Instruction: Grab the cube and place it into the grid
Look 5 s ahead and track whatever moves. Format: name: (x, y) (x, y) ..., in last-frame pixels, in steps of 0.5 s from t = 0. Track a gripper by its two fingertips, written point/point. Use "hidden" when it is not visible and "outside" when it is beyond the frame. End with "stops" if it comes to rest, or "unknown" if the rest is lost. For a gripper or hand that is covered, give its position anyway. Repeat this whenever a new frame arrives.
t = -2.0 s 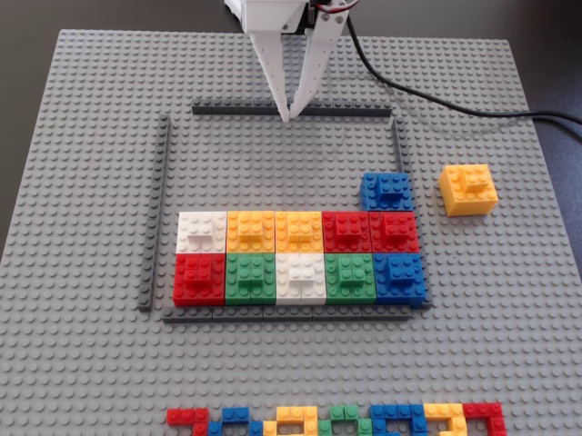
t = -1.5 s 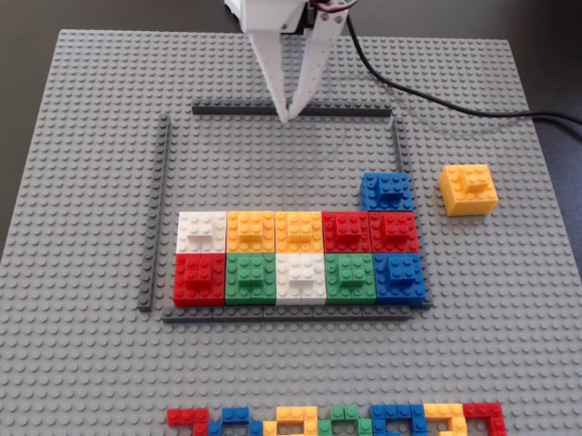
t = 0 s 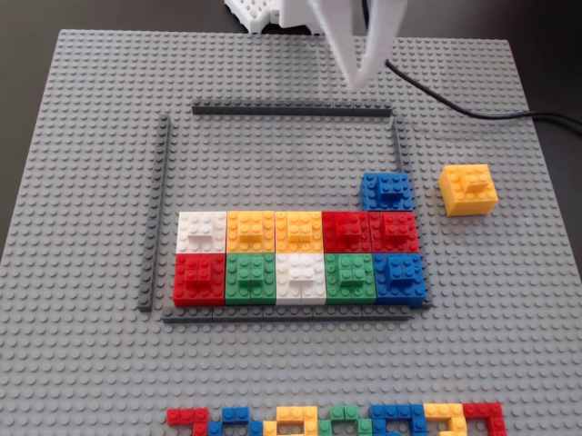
yellow brick cube: (467, 190) (467, 190) (467, 190) (467, 190) (467, 190) (467, 190) (466, 190) (463, 192) (458, 188) (442, 167) (426, 146)
white gripper: (353, 89)/(359, 87) (413, 79)/(426, 75) (438, 120)/(480, 111) (457, 150)/(538, 131) (453, 179)/(528, 163) (451, 181)/(517, 168) (451, 183)/(506, 172) (452, 185)/(493, 176) (450, 182)/(479, 174) (432, 158)/(464, 152) (414, 133)/(449, 129)

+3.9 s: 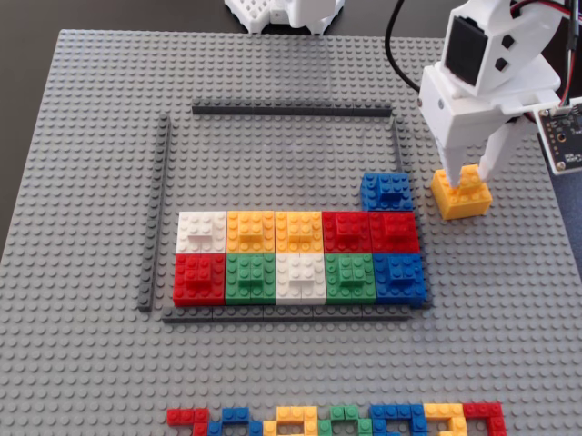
yellow brick cube: (461, 193) (445, 171) (429, 150) (386, 143) (332, 153) (329, 160) (333, 171) (338, 182) (339, 188) (341, 193) (343, 195)
white gripper: (454, 187)/(482, 179) (436, 163)/(467, 156) (417, 138)/(452, 134) (372, 129)/(408, 127) (318, 141)/(352, 140) (315, 149)/(347, 148) (319, 160)/(351, 159) (324, 171)/(355, 170) (325, 179)/(356, 178) (327, 184)/(358, 184) (329, 188)/(360, 188)

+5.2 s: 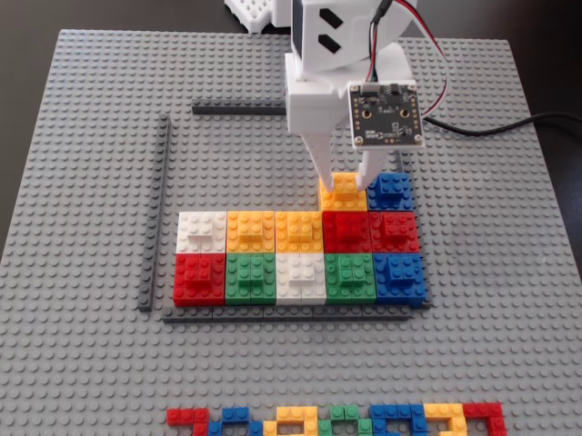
white gripper: (329, 190)/(360, 189) (327, 189)/(363, 189) (325, 189)/(365, 189) (321, 178)/(363, 179) (312, 130)/(342, 129) (303, 81)/(321, 79) (288, 51)/(296, 48) (262, 94)/(269, 91) (275, 128)/(281, 125) (289, 129)/(295, 126) (283, 127)/(289, 124)

